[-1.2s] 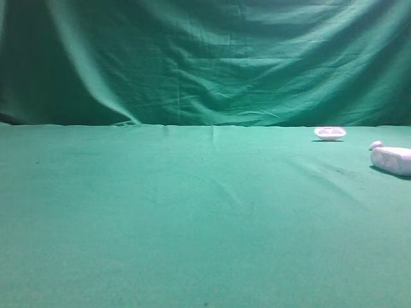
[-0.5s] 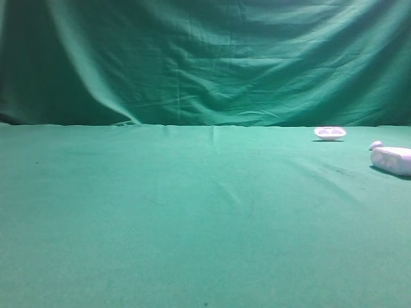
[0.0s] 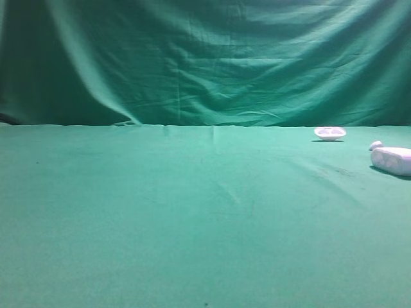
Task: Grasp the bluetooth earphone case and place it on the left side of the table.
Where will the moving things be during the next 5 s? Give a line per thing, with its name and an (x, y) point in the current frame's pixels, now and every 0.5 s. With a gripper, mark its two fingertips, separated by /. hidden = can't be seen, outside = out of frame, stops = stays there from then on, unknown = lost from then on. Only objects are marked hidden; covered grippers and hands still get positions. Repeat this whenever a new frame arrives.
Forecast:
white earphone case: (394, 161) (394, 161) (394, 161) (394, 161) (394, 161) (391, 149) (388, 137) (385, 126) (232, 122) (73, 119) (44, 156)
black robot gripper: outside outside outside outside outside outside outside (361, 133)/(407, 129) (207, 130)/(255, 127) (47, 127)/(97, 125) (11, 153)/(78, 148)

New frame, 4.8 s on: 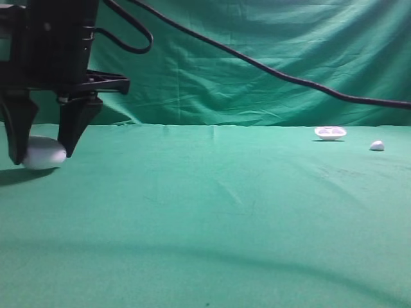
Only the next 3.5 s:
black robot gripper: (17, 162)/(68, 156) (1, 140)/(92, 136) outside outside outside outside outside outside

